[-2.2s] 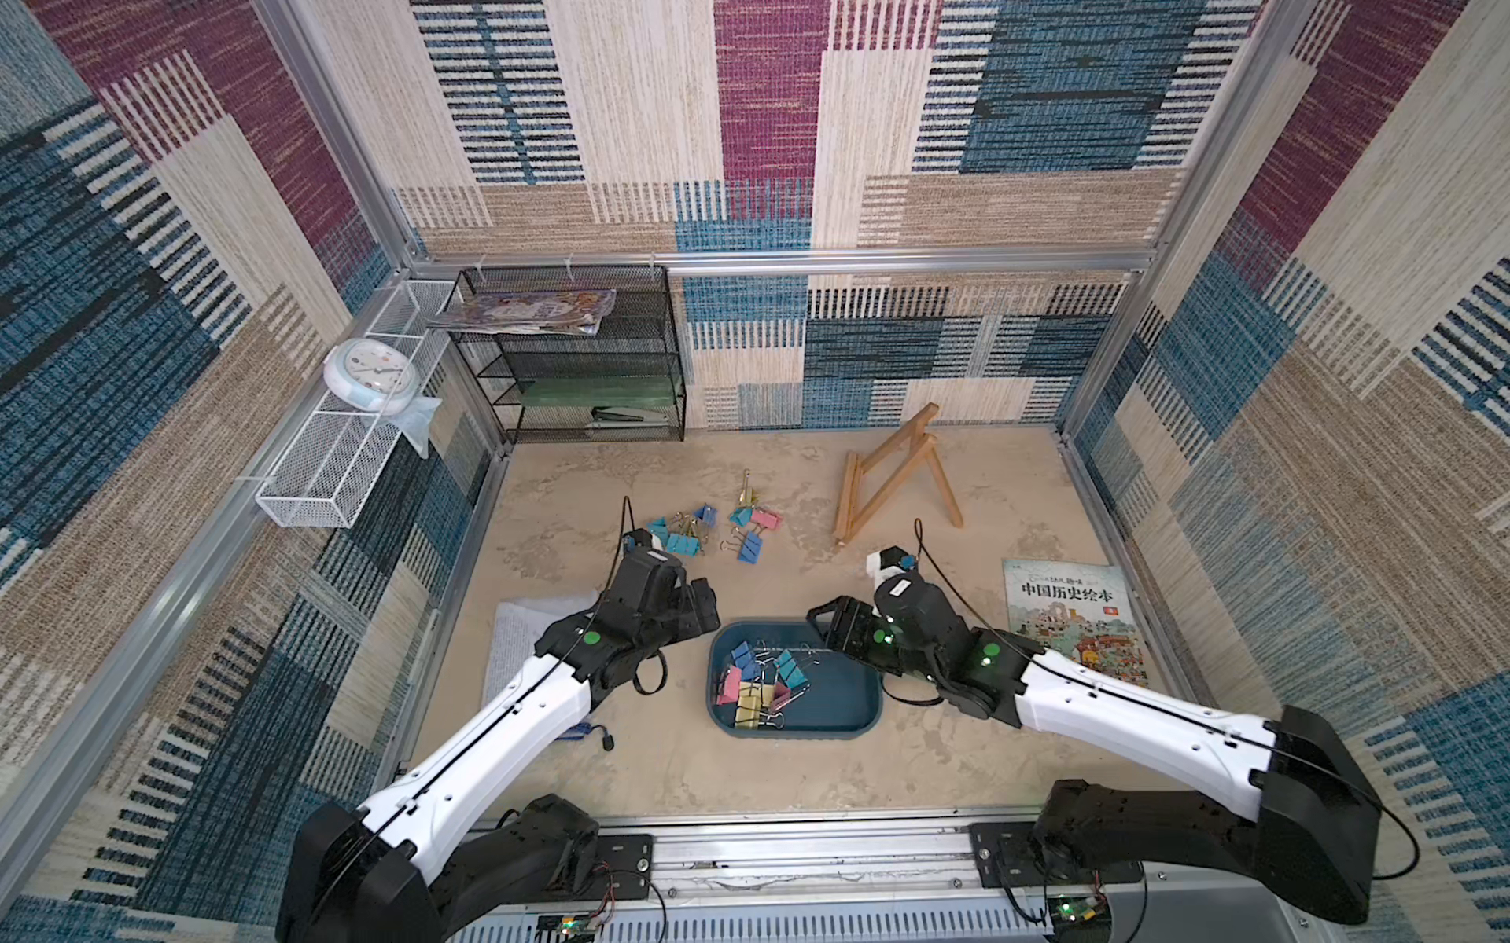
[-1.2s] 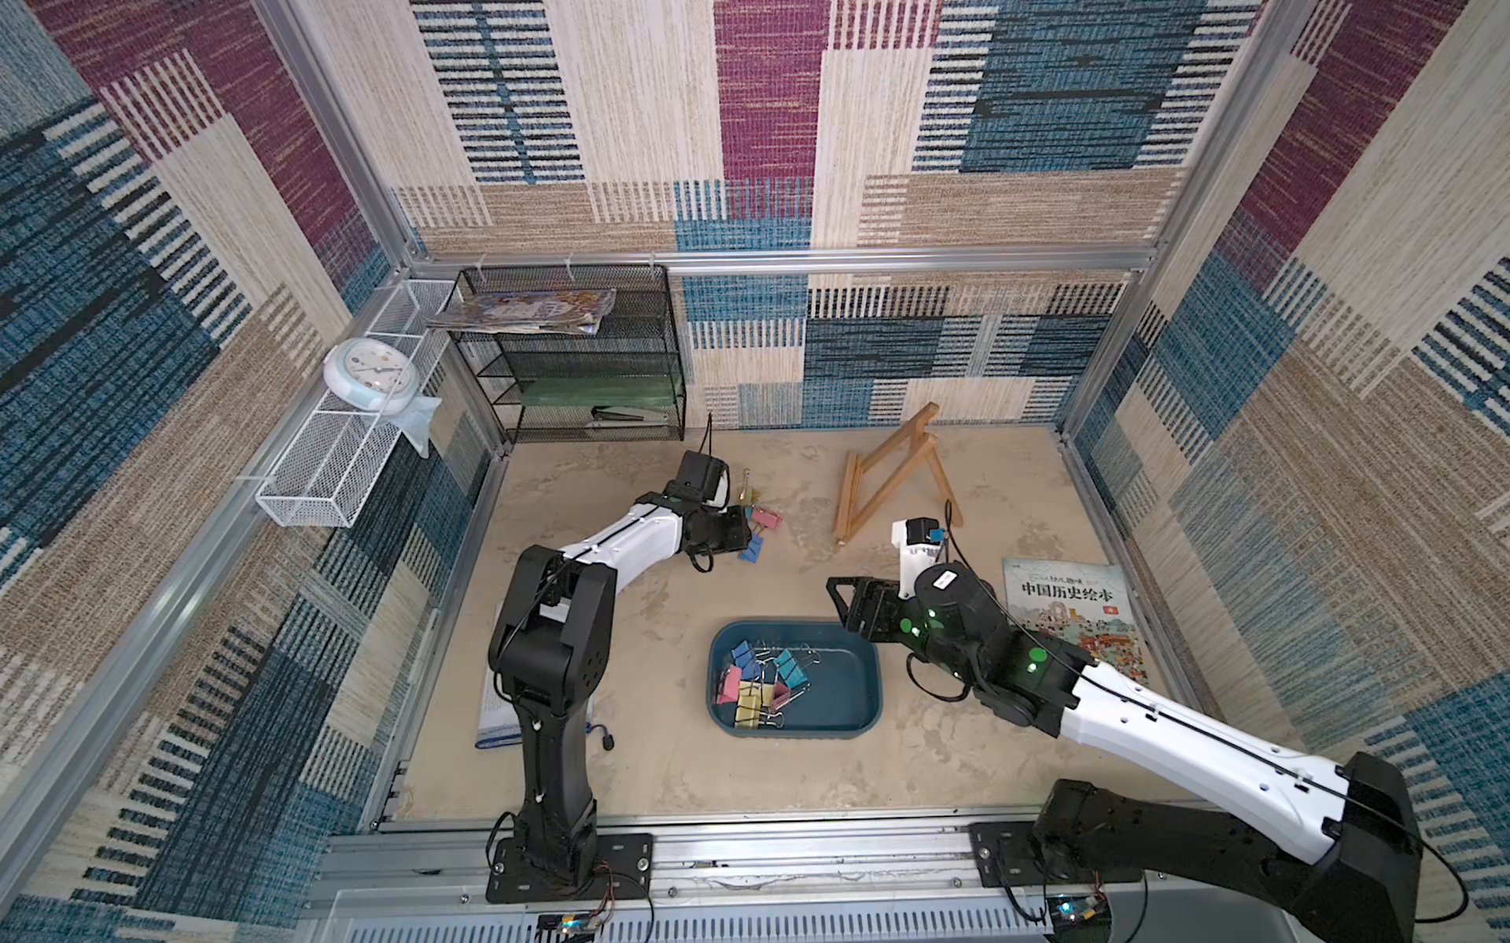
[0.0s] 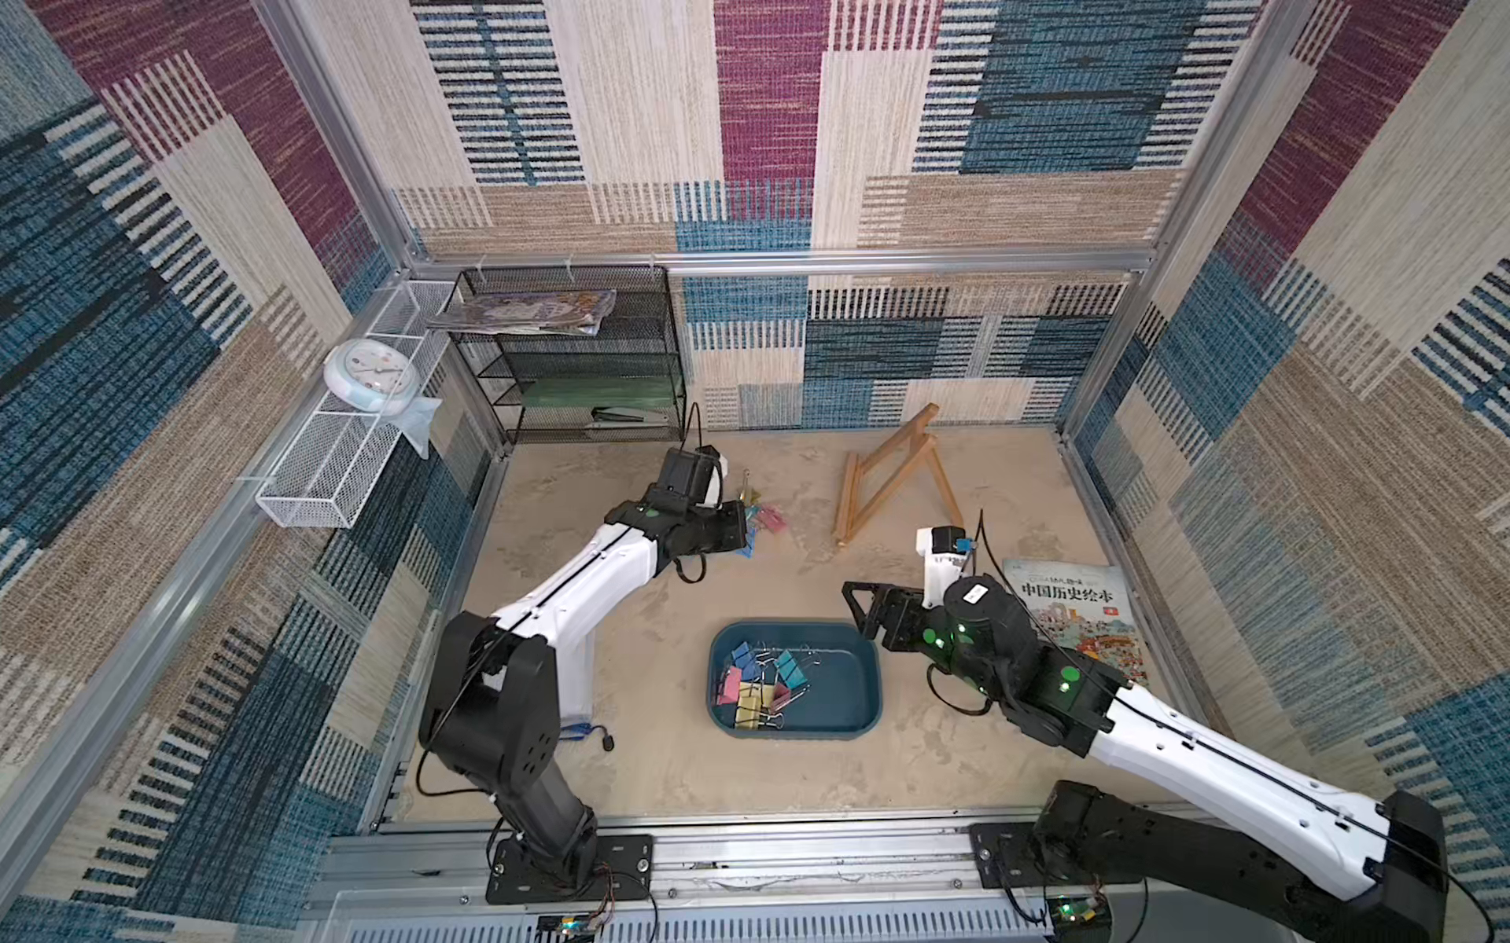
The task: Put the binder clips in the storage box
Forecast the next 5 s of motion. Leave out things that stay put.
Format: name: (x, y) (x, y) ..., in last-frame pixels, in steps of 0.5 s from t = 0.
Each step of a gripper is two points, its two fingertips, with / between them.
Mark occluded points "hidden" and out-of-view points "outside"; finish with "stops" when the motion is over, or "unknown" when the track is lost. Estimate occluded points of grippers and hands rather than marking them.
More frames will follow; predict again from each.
blue binder clip: (748, 538) hidden hidden hidden hidden (821, 679) stops
robot's left gripper: (742, 529)/(745, 529) (765, 610)/(769, 611) (841, 681)/(845, 684) (837, 677)/(840, 679) (831, 667)/(857, 683) (756, 611)/(824, 623) (645, 658)/(696, 630) (654, 673)/(701, 643) stops
robot's right gripper: (846, 586)/(890, 591) (855, 583)/(907, 591) (893, 583)/(948, 602) (922, 606)/(972, 637) (918, 604)/(966, 635) (896, 575)/(941, 596) (795, 541)/(831, 538) (760, 517)/(780, 510) (758, 514)/(776, 507) (776, 508)/(778, 507) (806, 512)/(809, 511)

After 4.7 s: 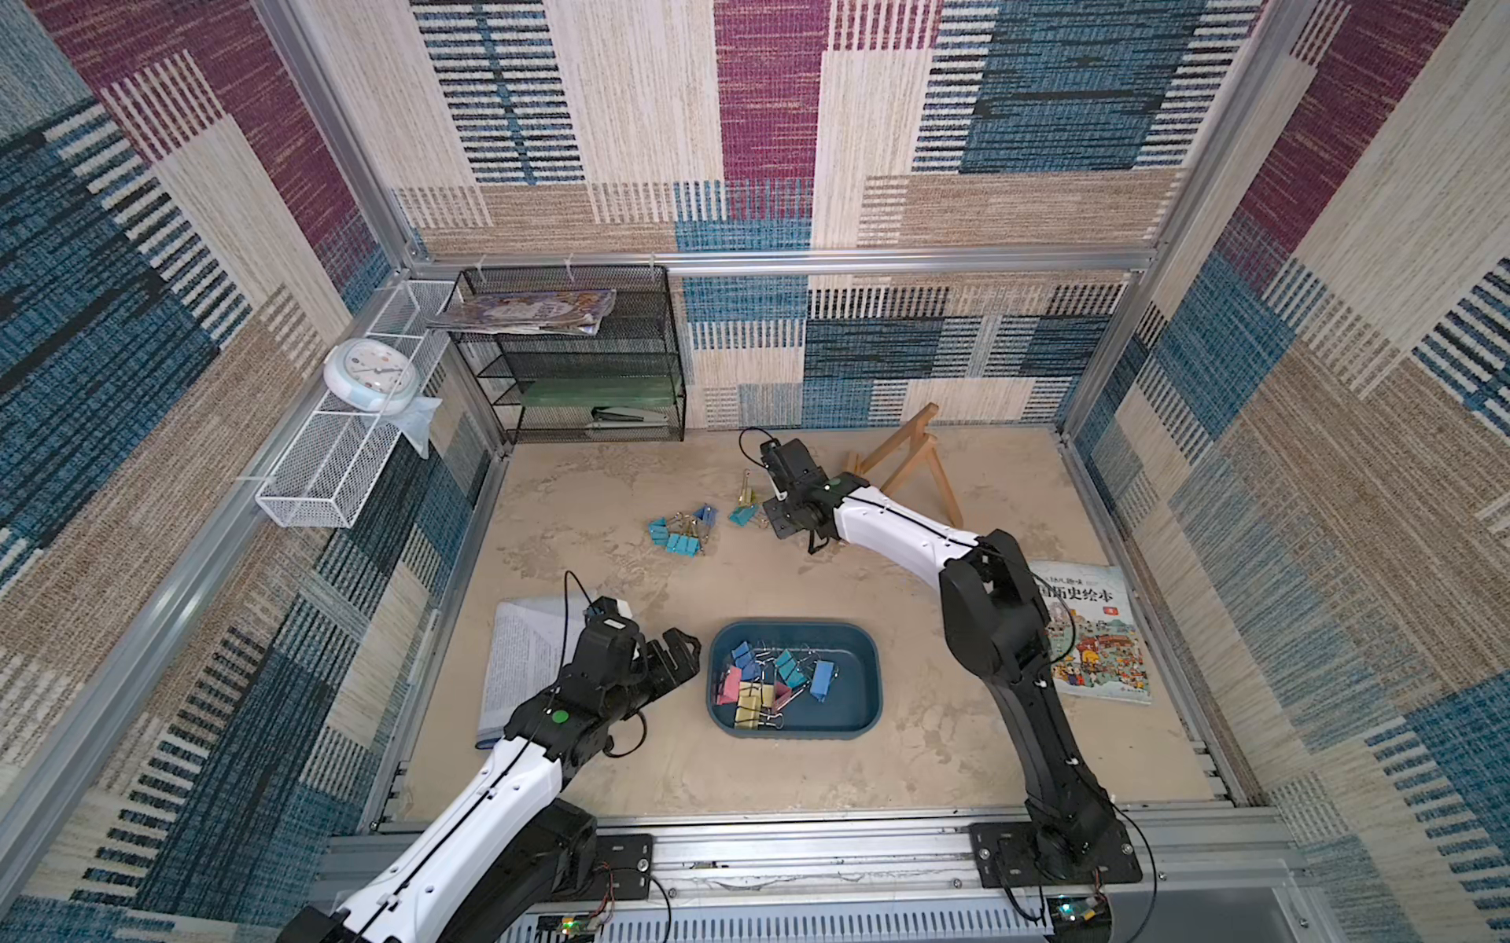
pink binder clip: hidden hidden (873, 622) (858, 658) (852, 672) stops
yellow binder clip: (746, 495) (746, 495) (746, 495) (746, 495) (746, 495) hidden hidden hidden hidden hidden (797, 634)
robot's left gripper: (650, 674)/(698, 644) (653, 669)/(699, 639) (655, 665)/(701, 636) (656, 667)/(702, 637) (657, 655)/(704, 627) (710, 539)/(733, 529) (747, 473)/(767, 467) (743, 475)/(760, 474) (752, 473)/(755, 473) (805, 482)/(809, 482) (787, 628)/(791, 628)
robot's right gripper: (787, 508)/(789, 507) (827, 530)/(830, 530) (886, 622)/(888, 623) (867, 667)/(869, 667) (855, 660)/(867, 663) (876, 591)/(901, 595) (873, 586)/(914, 588) (890, 594)/(933, 597) (889, 596)/(933, 600) (890, 613)/(943, 622) (900, 623)/(953, 638)

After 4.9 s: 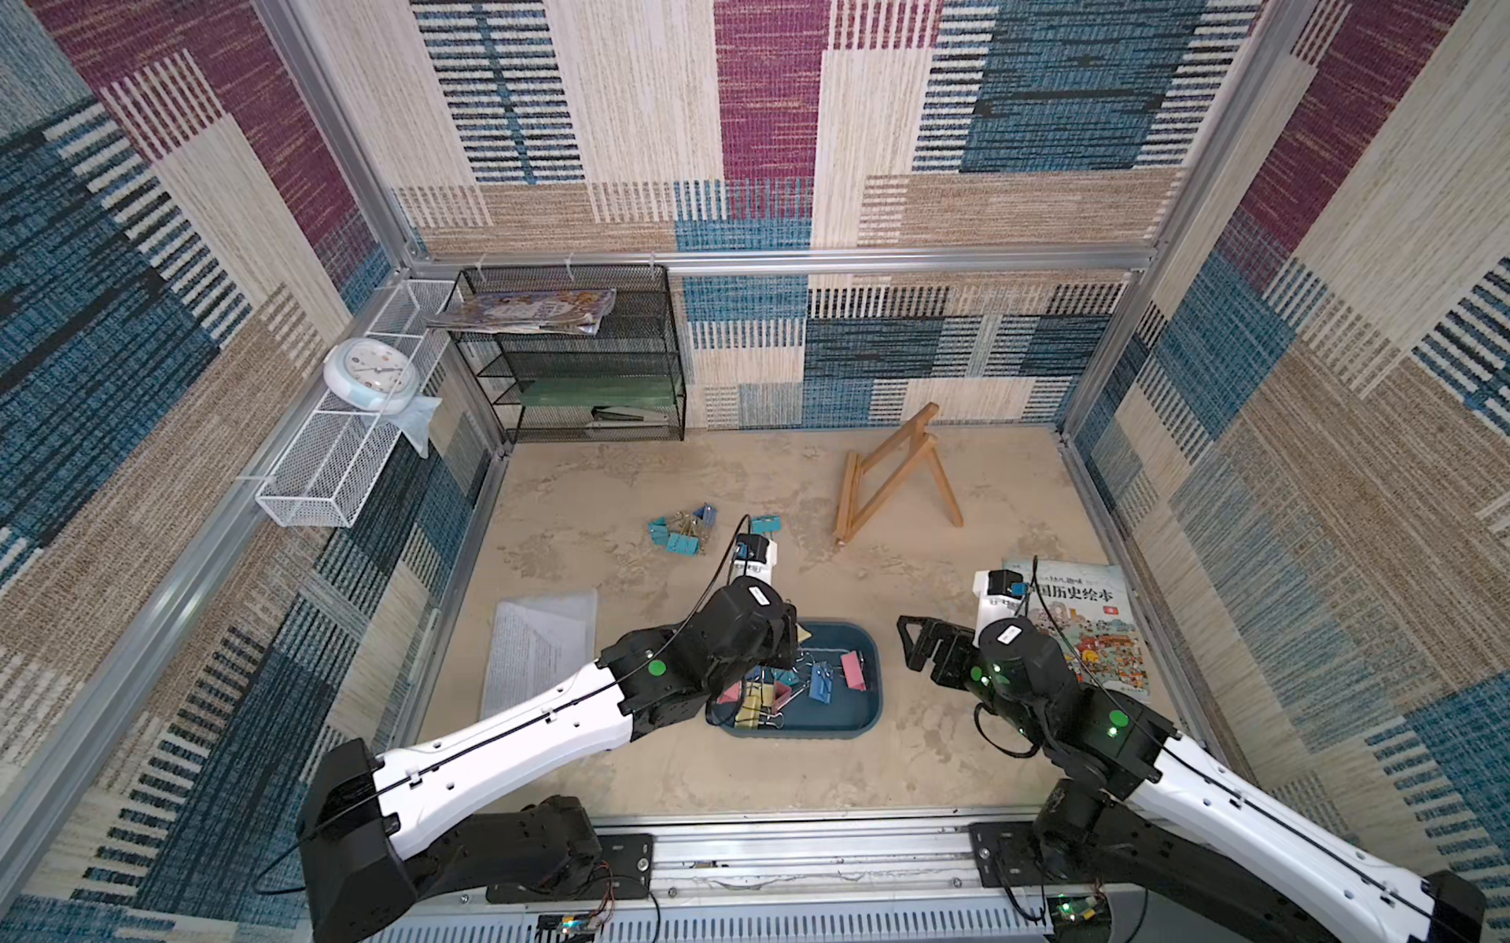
yellow binder clip: (797, 634) hidden hidden (823, 712) stops
teal binder clip: (764, 526) (764, 526) (764, 526) (764, 526) hidden hidden hidden (771, 514) (824, 571) (856, 645) (842, 696)
robot's left gripper: (787, 609)/(791, 610) (835, 670)/(839, 670) (837, 670)/(854, 674) (732, 607)/(761, 606) (656, 659)/(716, 649) (653, 666)/(716, 659) (658, 668)/(721, 662) (663, 664)/(726, 658) (664, 660)/(728, 656) (677, 645)/(741, 641) (660, 641)/(723, 629)
robot's right gripper: (901, 621)/(955, 635) (896, 625)/(949, 641) (879, 624)/(932, 635) (812, 574)/(867, 579) (759, 519)/(809, 531) (757, 520)/(785, 530) (763, 519)/(776, 524) (773, 523)/(775, 523) (834, 564)/(837, 564) (866, 666)/(868, 666) (849, 712)/(852, 712)

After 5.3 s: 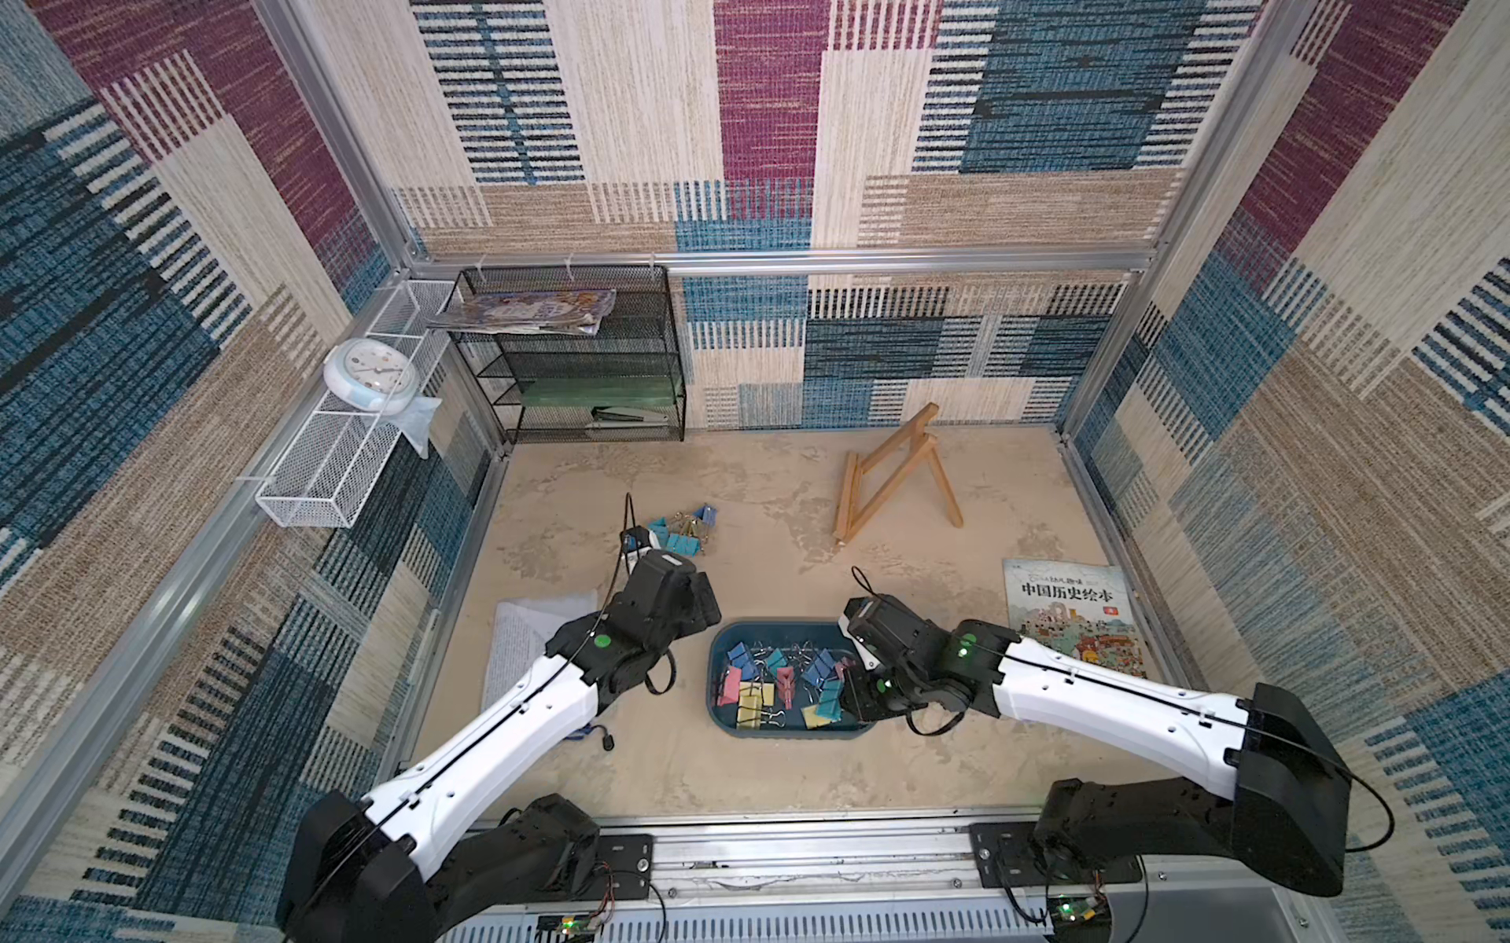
teal binder clip: (661, 533) hidden (661, 533) hidden (646, 566) hidden (646, 568) (646, 567) (646, 566) hidden (800, 660)
robot's left gripper: (654, 605)/(708, 587) (675, 538)/(701, 530) (677, 523)/(697, 521) (681, 538)/(703, 537) (678, 562)/(710, 559) (683, 568)/(718, 560) (659, 544)/(695, 538) (640, 550)/(668, 550) (645, 547)/(648, 547) (637, 558)/(640, 558) (758, 632)/(761, 632)
robot's right gripper: (841, 704)/(854, 701) (838, 656)/(873, 651) (840, 654)/(877, 649) (835, 655)/(872, 649) (835, 656)/(871, 651) (834, 655)/(870, 651) (829, 655)/(866, 651) (823, 654)/(869, 649) (819, 654)/(865, 648) (841, 637)/(897, 634) (856, 616)/(914, 617)

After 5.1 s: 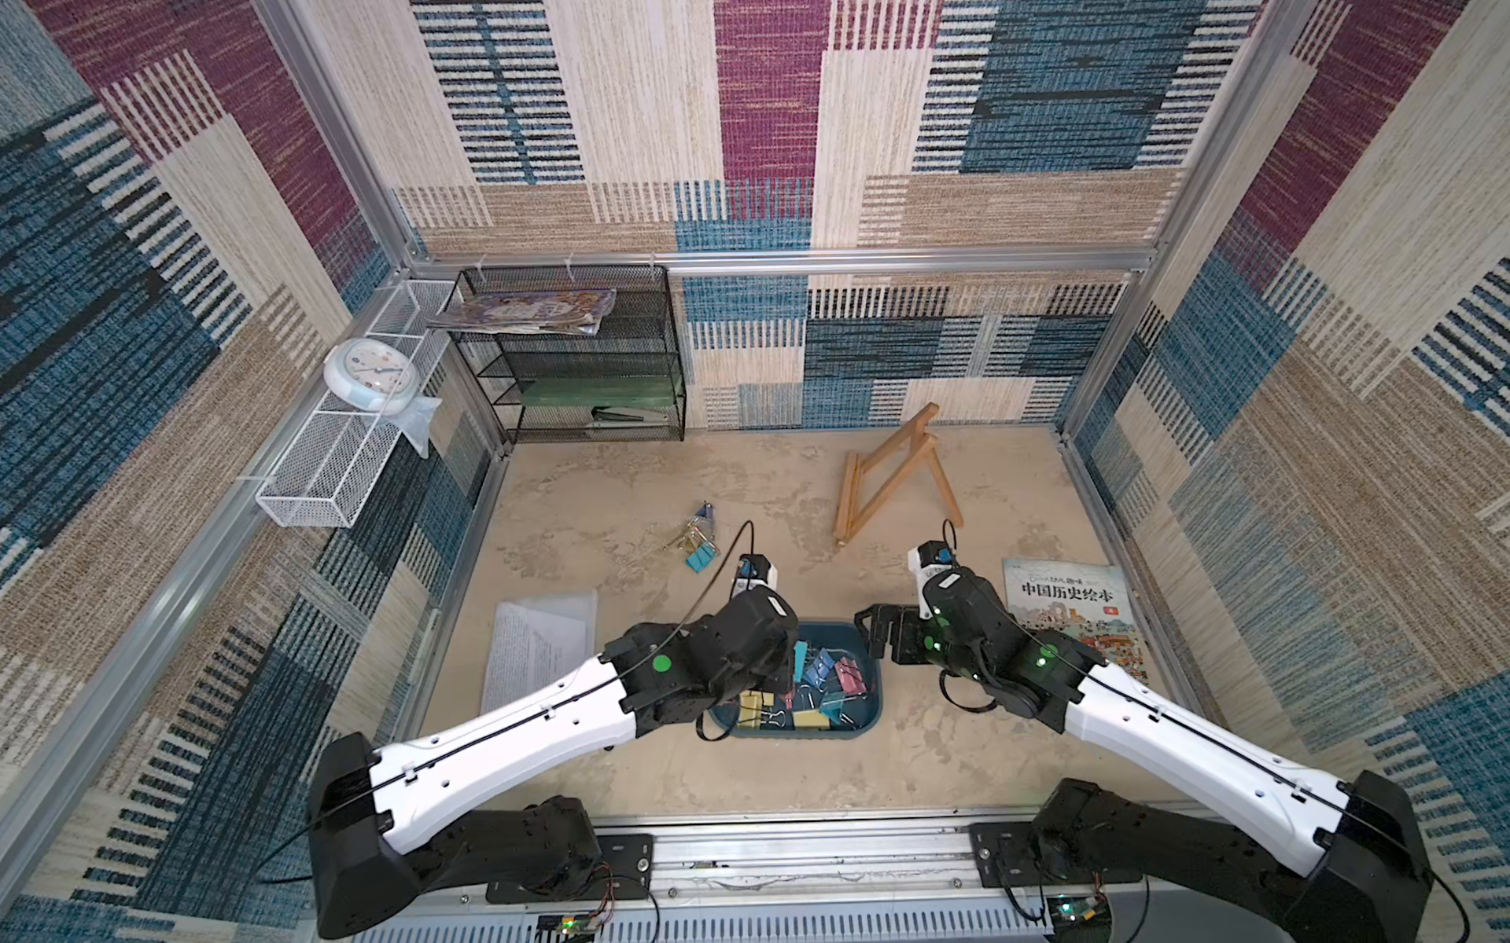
teal binder clip: (800, 660) hidden hidden hidden (816, 693) stops
robot's left gripper: (778, 646)/(782, 646) (814, 674)/(818, 674) (796, 666)/(828, 672) (702, 647)/(770, 649) (640, 661)/(710, 651) (575, 663)/(634, 629) (587, 669)/(641, 633) stops
robot's right gripper: (857, 619)/(914, 620) (857, 625)/(912, 628) (855, 617)/(908, 621) (770, 601)/(817, 606) (698, 559)/(741, 566) (681, 534)/(704, 535) (677, 533)/(710, 530) (691, 549)/(719, 544) (718, 577)/(748, 565) (691, 566)/(709, 557) (695, 561)/(722, 550)

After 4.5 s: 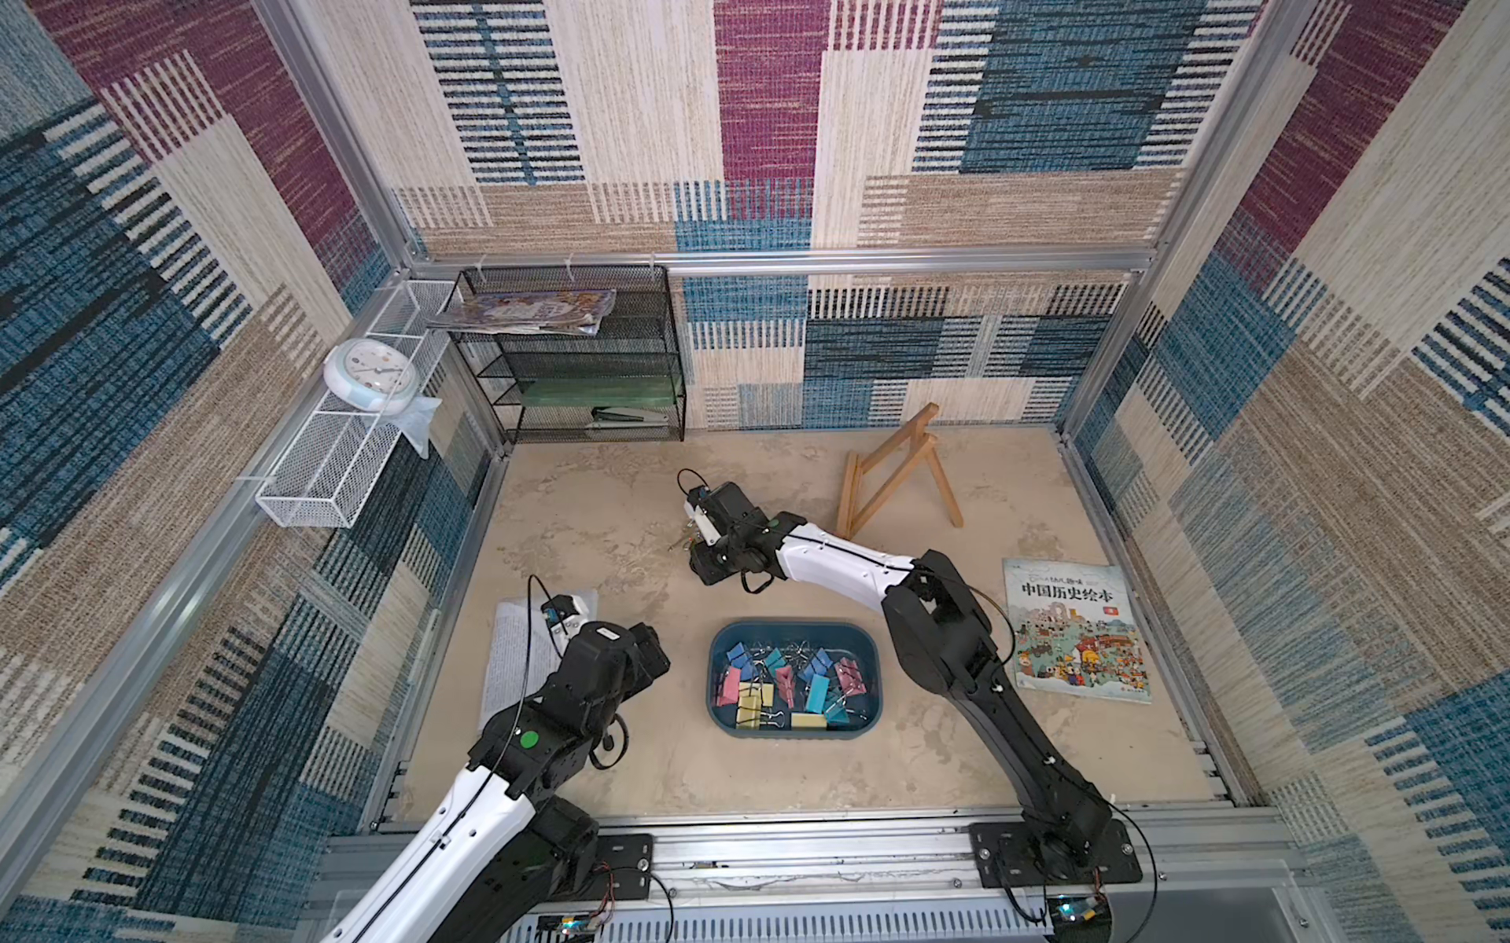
small yellow binder clip: (694, 538) hidden hidden (710, 547) (721, 555) stops
robot's left gripper: (597, 666)/(653, 632) (596, 664)/(653, 630) (598, 662)/(653, 628) (596, 662)/(652, 628) (596, 661)/(651, 627) (613, 659)/(669, 629) (664, 616)/(719, 594) (657, 630)/(712, 606) (640, 634)/(695, 608) (640, 637)/(695, 611) (652, 628)/(705, 603)
robot's right gripper: (691, 566)/(709, 557) (695, 561)/(722, 550) (688, 547)/(727, 538) (707, 544)/(731, 539) (732, 563)/(750, 557) (752, 571)/(767, 557) (768, 570)/(781, 558) (783, 556)/(785, 554) (809, 557)/(812, 556) (855, 648)/(858, 648) (848, 653)/(862, 649)

